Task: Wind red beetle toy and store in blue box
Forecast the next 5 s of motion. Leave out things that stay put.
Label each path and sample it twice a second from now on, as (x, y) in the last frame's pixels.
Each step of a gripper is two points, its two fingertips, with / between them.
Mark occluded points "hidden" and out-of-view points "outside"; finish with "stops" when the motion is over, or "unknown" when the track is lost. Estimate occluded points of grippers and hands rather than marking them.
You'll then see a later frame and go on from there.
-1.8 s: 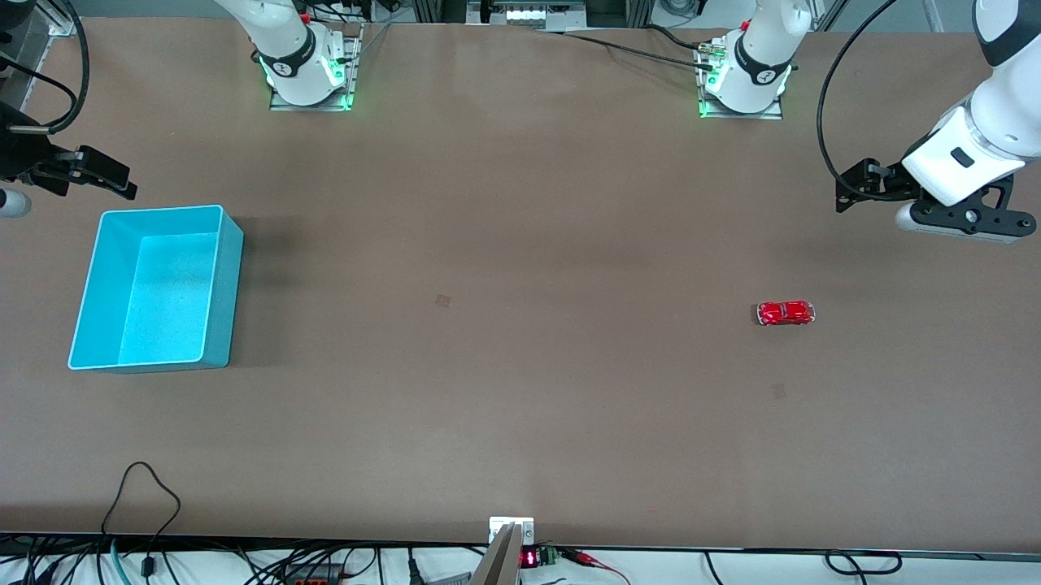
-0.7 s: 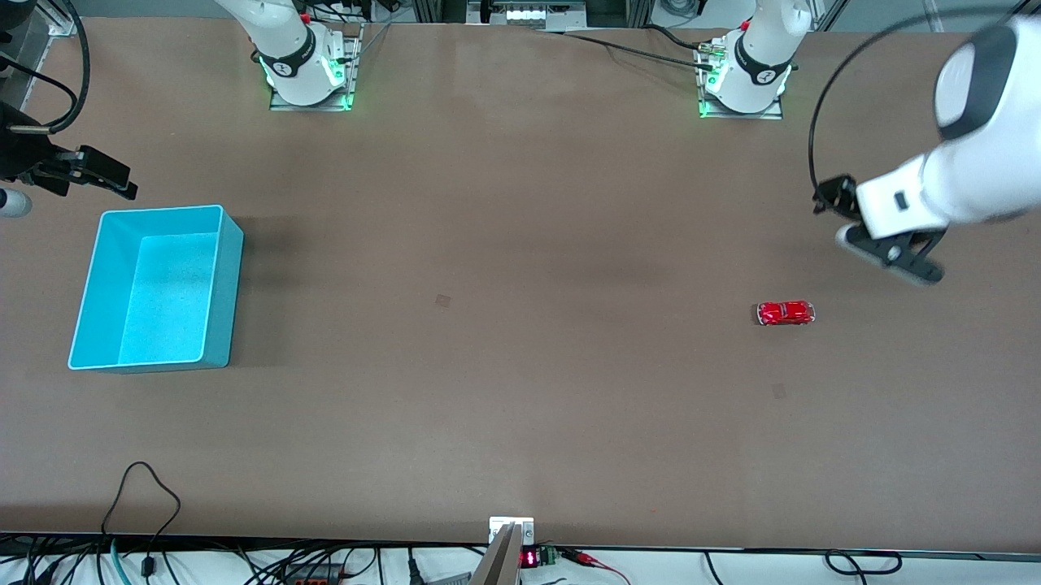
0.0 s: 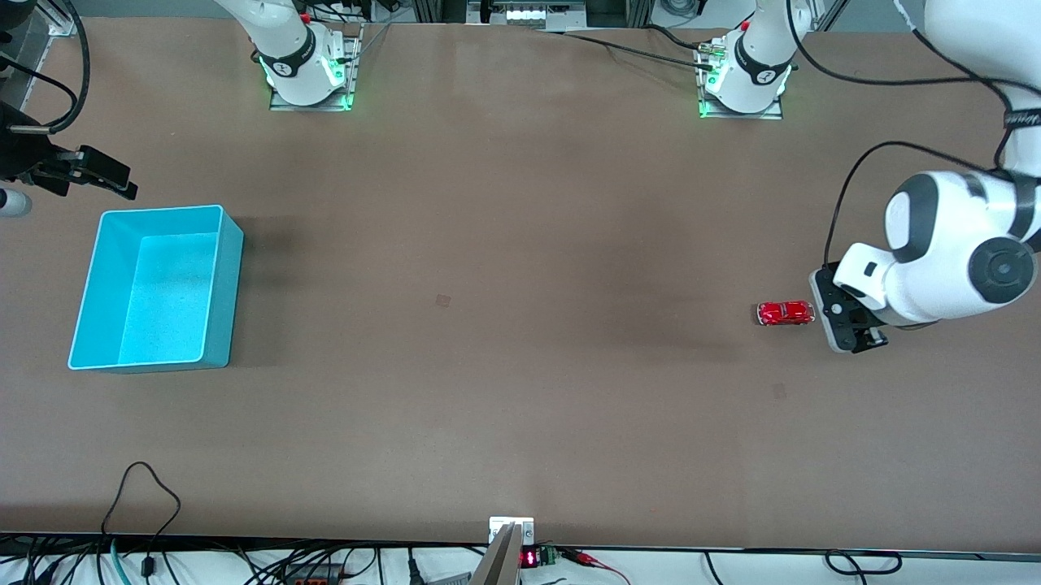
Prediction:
red beetle toy car: (784, 312) (784, 312) (784, 312) (785, 311) (788, 310) (816, 310) (860, 310) (829, 312) (685, 312) (465, 311) (292, 308)
robot's left gripper: (821, 285)/(838, 332) (814, 290)/(820, 335) (798, 289)/(802, 332) (789, 292)/(790, 324) (789, 301)/(790, 318) (814, 301)/(816, 318) (869, 301)/(872, 318) (869, 293)/(873, 333) (892, 270)/(902, 317) (879, 261)/(903, 309) (922, 238)/(963, 284)

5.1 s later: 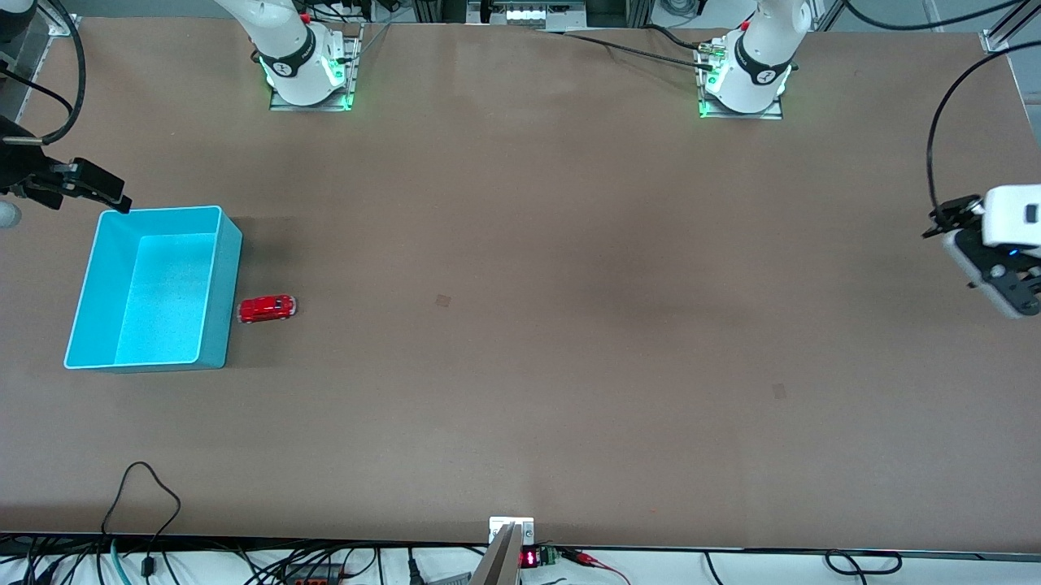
red beetle toy car: (268, 307) (268, 307) (268, 307) (268, 307) (268, 307) (268, 307) (268, 307) (270, 307) (264, 318) (241, 324) (198, 311)
robot's left gripper: (931, 233)/(973, 278) (951, 197)/(1014, 231) (899, 180)/(967, 196) (859, 197)/(926, 203) (843, 189)/(907, 195) (837, 188)/(901, 195) (836, 189)/(900, 196) (837, 196)/(902, 203) (838, 198)/(902, 204) (836, 201)/(899, 207) (834, 209)/(898, 215)
robot's right gripper: (57, 197)/(121, 201) (94, 216)/(156, 217) (126, 251)/(185, 244) (176, 295)/(223, 266) (221, 317)/(245, 275) (244, 323)/(256, 280) (258, 327)/(263, 285) (265, 323)/(267, 286) (259, 325)/(262, 306) (231, 333)/(248, 315) (175, 312)/(198, 305)

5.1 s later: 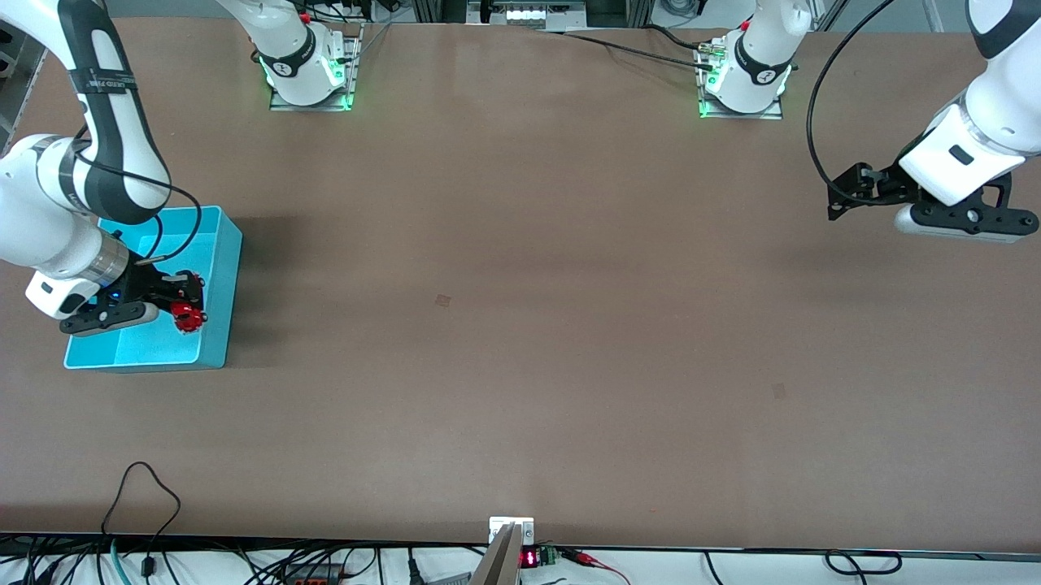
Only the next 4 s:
red beetle toy car: (184, 305) (158, 288) (165, 292) (172, 297) stops
robot's left gripper: (833, 214)/(896, 220) (831, 221)/(894, 227) (830, 207)/(893, 213) (836, 198)/(900, 204) (838, 187)/(903, 193) stops
robot's right gripper: (171, 305)/(193, 301) (141, 290)/(162, 288) (145, 296)/(165, 296) (153, 300)/(178, 299) (124, 301)/(168, 300) (121, 290)/(171, 289) (57, 262)/(118, 264) (50, 227)/(113, 228) (62, 232)/(123, 236)

